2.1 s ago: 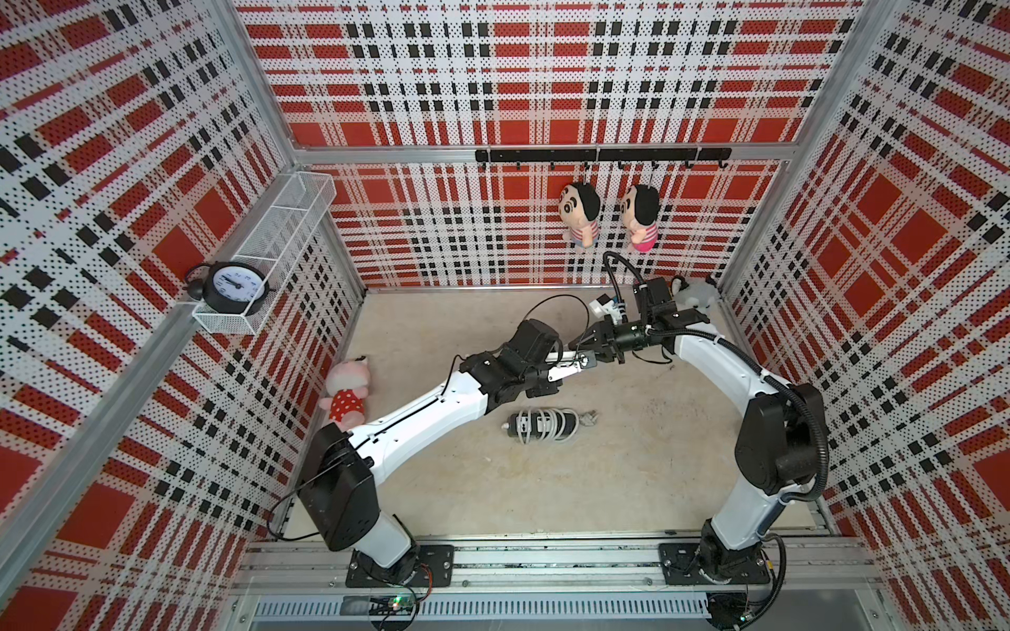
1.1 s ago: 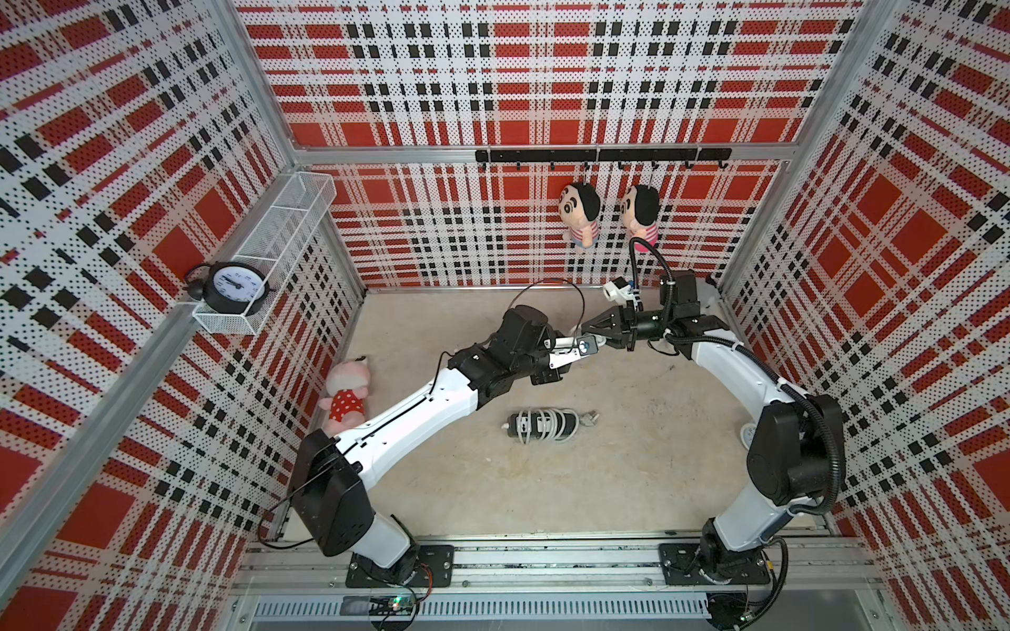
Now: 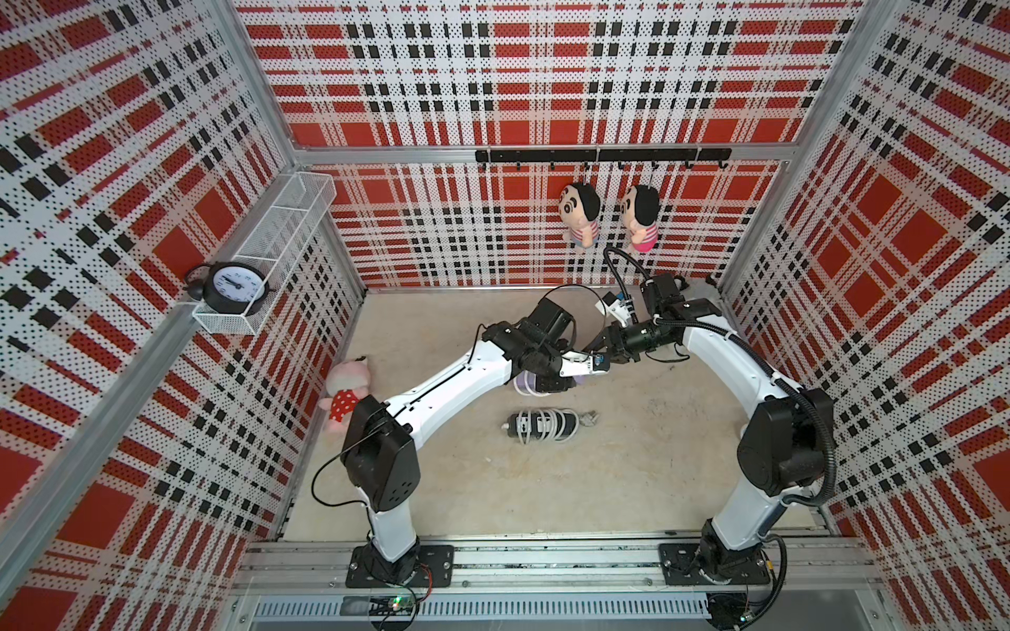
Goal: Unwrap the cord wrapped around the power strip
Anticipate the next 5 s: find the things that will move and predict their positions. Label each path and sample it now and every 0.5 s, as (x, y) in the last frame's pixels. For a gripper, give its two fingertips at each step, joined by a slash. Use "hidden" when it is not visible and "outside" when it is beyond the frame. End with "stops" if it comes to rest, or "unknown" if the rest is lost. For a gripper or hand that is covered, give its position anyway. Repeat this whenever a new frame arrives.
purple power strip: (544, 380) (567, 423) (571, 402) (574, 374) (577, 372) (581, 370) (577, 366) (565, 357) (554, 328) (543, 320) (453, 287)
white cord with plug: (544, 382) (568, 426) (572, 402) (574, 372) (577, 373) (579, 374) (578, 374) (571, 375) (565, 350) (560, 341) (537, 328)
robot's left gripper: (577, 375)/(576, 391) (592, 414)/(591, 430) (578, 363)/(586, 375) (579, 350)/(591, 360) (576, 347)/(589, 357) (580, 348)/(593, 359) (585, 345)/(597, 355) (561, 327)/(573, 333) (534, 302)/(543, 301) (521, 298)/(528, 296) (425, 272)/(429, 267)
robot's right gripper: (582, 352)/(585, 354) (583, 301)/(594, 307) (616, 327)/(627, 332) (595, 324)/(606, 330) (601, 316)/(607, 320) (589, 328)/(592, 331) (588, 324)/(590, 327) (614, 335)/(622, 337) (583, 377)/(590, 374) (582, 357)/(583, 356) (603, 347)/(605, 347)

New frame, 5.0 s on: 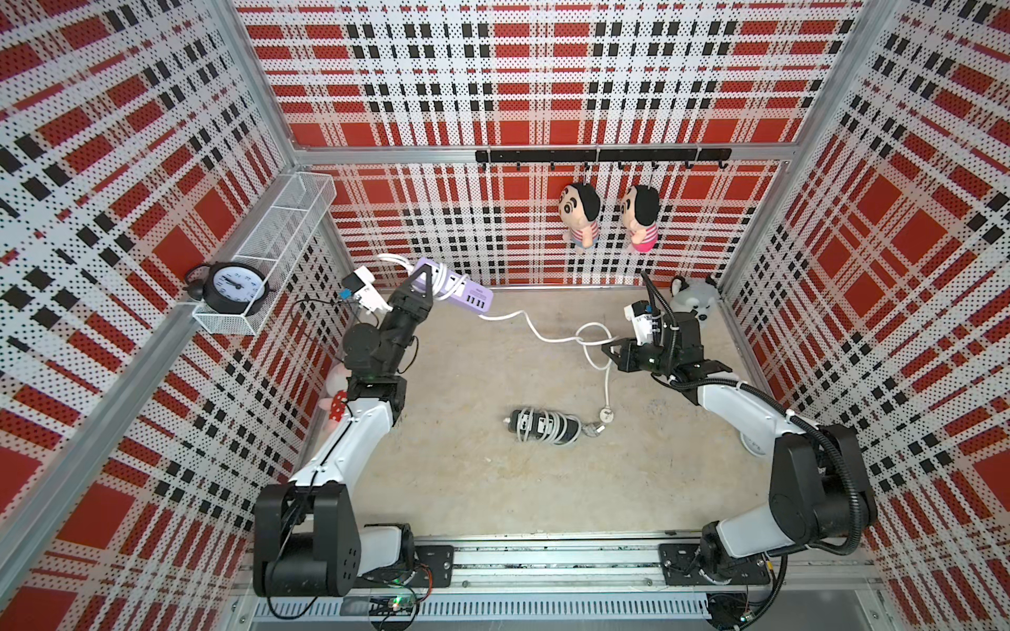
purple power strip: (453, 287) (395, 285) (411, 281) (422, 276) (395, 251) (316, 247) (282, 250) (336, 261) (426, 274) (487, 290) (524, 301)
white cord with plug: (537, 328) (505, 346) (505, 342) (507, 340) (499, 322) (498, 323) (497, 323) (501, 357) (518, 364) (535, 364) (544, 364)
robot's left gripper: (425, 272)/(429, 267) (359, 276)/(364, 270) (380, 266)/(385, 261) (397, 264)/(401, 259) (360, 235)/(366, 229) (283, 235)/(297, 224) (229, 235)/(248, 224) (297, 243)/(312, 233) (412, 246)/(421, 242) (490, 262)/(496, 261) (514, 268)/(518, 269)
robot's right gripper: (603, 347)/(605, 347) (626, 352)/(644, 357) (591, 365)/(610, 363) (571, 354)/(591, 349) (586, 345)/(588, 344) (652, 317)/(654, 317) (676, 348)/(678, 348) (671, 352)/(688, 355) (634, 326)/(657, 327) (568, 311)/(571, 302) (533, 322)/(532, 312)

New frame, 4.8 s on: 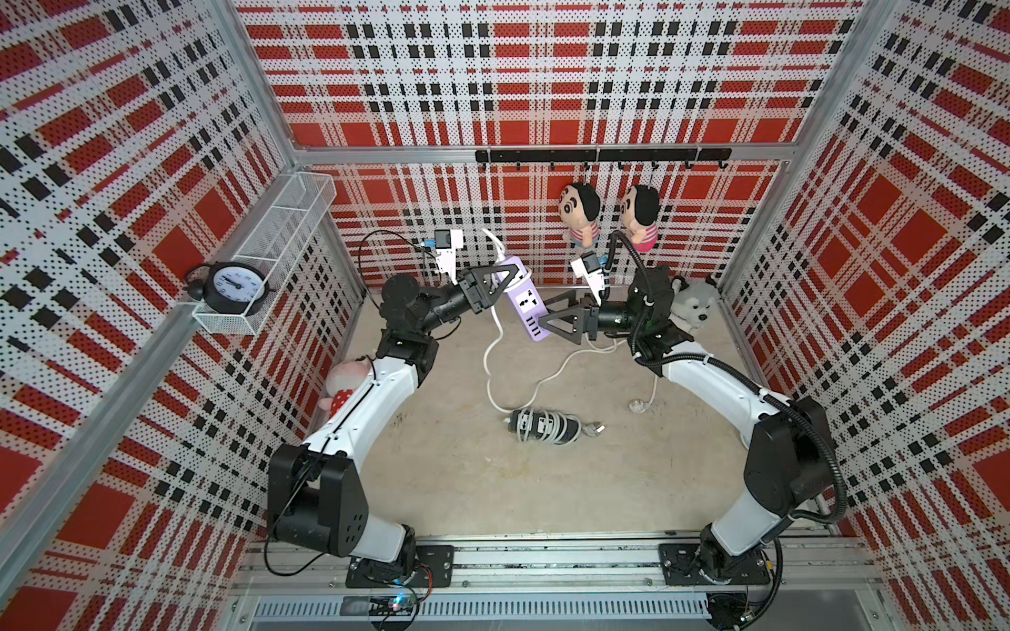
purple power strip: (524, 300) (524, 303) (528, 303) (530, 301) (541, 281) (538, 289) (535, 312) (527, 349) (545, 344) (569, 334) (588, 334)
white cord with plug: (544, 364) (544, 364) (548, 364) (549, 364) (552, 355) (554, 358) (555, 352) (539, 336) (521, 326) (523, 325) (539, 327)
robot's left gripper: (510, 266)/(515, 268) (513, 267)/(521, 271) (459, 268)/(484, 271) (477, 293)/(493, 299) (509, 326)/(528, 344) (529, 310)/(541, 320) (536, 285)/(537, 286) (505, 254)/(507, 255) (459, 243)/(461, 244) (391, 267)/(393, 267) (422, 269)/(458, 266)
robot's right gripper: (541, 321)/(540, 307) (531, 323)/(530, 319) (535, 323)/(539, 318) (540, 320)/(543, 317) (548, 305)/(545, 304) (548, 312)/(544, 310) (545, 334)/(543, 332) (536, 370)/(537, 364) (550, 370)/(555, 365) (596, 345)/(603, 342) (601, 350)/(609, 349)

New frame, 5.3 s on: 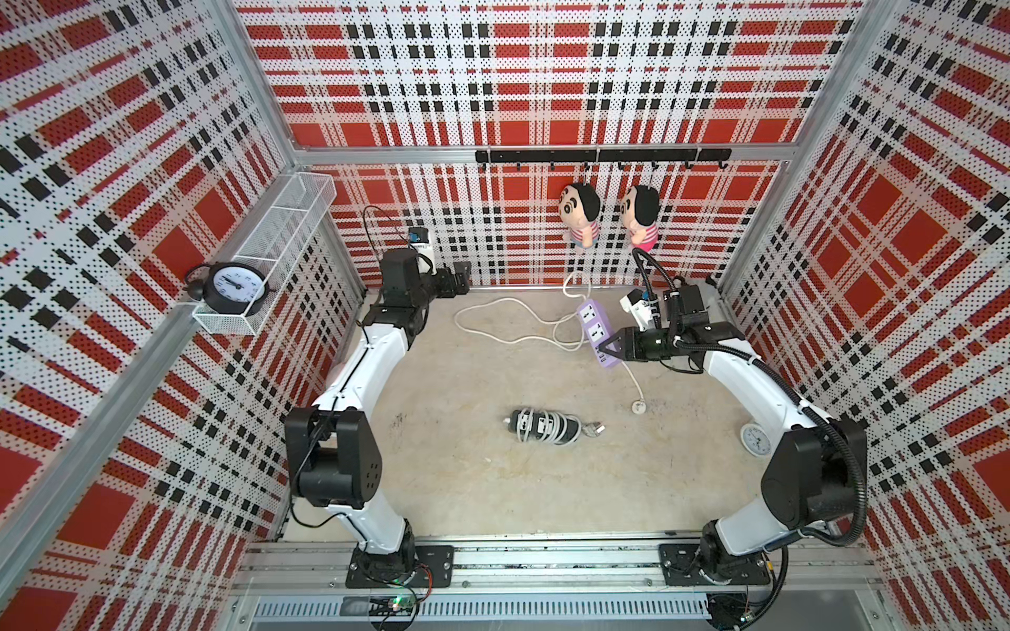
purple power strip: (598, 334) (586, 331) (575, 327) (569, 325) (567, 326) (541, 319) (483, 338) (423, 381) (412, 374) stops
white cord with plug: (548, 328) (548, 326) (547, 325) (546, 325) (546, 325) (553, 327) (546, 335) (526, 342) stops
robot's left gripper: (436, 266)/(471, 265) (528, 319)/(547, 319) (545, 312)/(569, 305) (556, 320)/(580, 312) (565, 313)/(577, 309) (537, 316)/(551, 313) (466, 318)/(484, 317) (417, 374)/(435, 368) (398, 367)/(414, 359) (384, 366)/(416, 352) (397, 360)/(428, 345)
robot's right gripper: (600, 347)/(608, 348) (577, 348)/(585, 347) (572, 346)/(583, 344) (565, 345)/(576, 342) (564, 348)/(574, 345) (569, 342)/(591, 335) (612, 352)/(629, 351) (619, 370)/(645, 369) (622, 379)/(647, 377) (622, 374)/(645, 373) (639, 373)/(644, 373)

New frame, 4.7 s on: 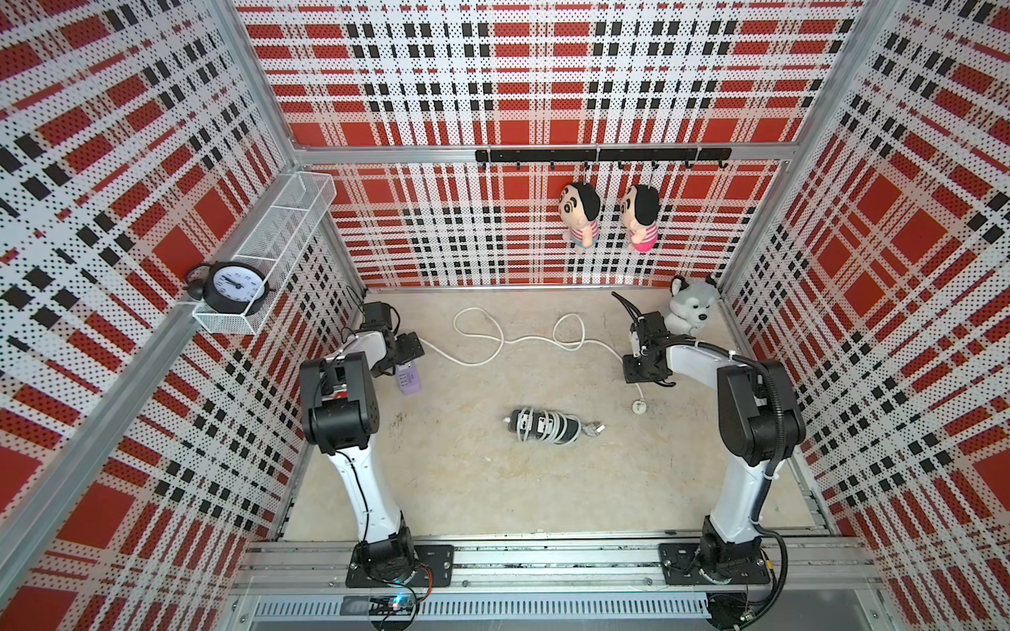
purple power strip: (406, 369) (406, 369) (406, 369) (406, 369) (406, 369) (406, 369) (406, 369) (406, 369) hidden hidden (462, 345)
white cord with plug: (521, 341) (521, 341) (521, 341) (521, 341) (524, 341) (537, 342) (537, 342) (537, 342) (540, 339) (549, 333) (549, 333)
robot's left gripper: (389, 366)/(419, 351) (404, 355)/(434, 339) (410, 343)/(442, 328) (436, 336)/(468, 324) (438, 336)/(471, 324) (442, 337)/(475, 327) (390, 357)/(425, 341) (396, 389)/(428, 374) (426, 369)/(447, 361) (456, 361)/(486, 351) (436, 299)/(460, 291)
robot's right gripper: (627, 375)/(642, 374) (648, 378)/(653, 378) (619, 393)/(649, 394) (629, 412)/(656, 413) (656, 403)/(669, 404) (694, 390)/(707, 393) (675, 364)/(705, 371) (640, 366)/(666, 369) (641, 370)/(667, 373) (637, 370)/(662, 373) (618, 373)/(641, 375)

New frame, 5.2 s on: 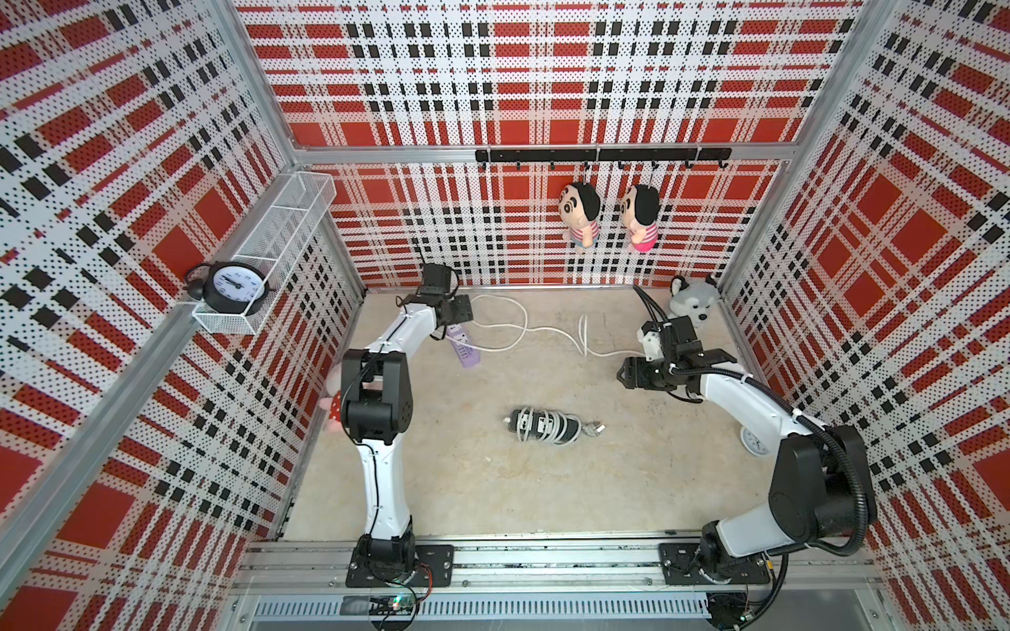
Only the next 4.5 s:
black power strip with grey cord: (546, 426) (546, 426) (546, 426) (546, 426) (546, 426) (546, 426) (546, 426) (550, 424) (549, 408) (546, 383)
robot's left gripper: (448, 315)/(471, 310) (495, 330)/(522, 335) (495, 359)/(512, 361) (487, 364)/(519, 363) (494, 344)/(526, 349) (501, 406)/(534, 405) (505, 413)/(536, 411) (521, 420)/(543, 418) (529, 410)/(540, 408) (523, 375)/(531, 369)
robot's right gripper: (618, 376)/(641, 378) (619, 378)/(642, 380) (620, 380)/(644, 382) (618, 385)/(641, 386) (588, 430)/(612, 418) (587, 436)/(607, 424) (587, 435)/(607, 425) (586, 440)/(606, 430) (584, 436)/(604, 427) (589, 412)/(606, 407)

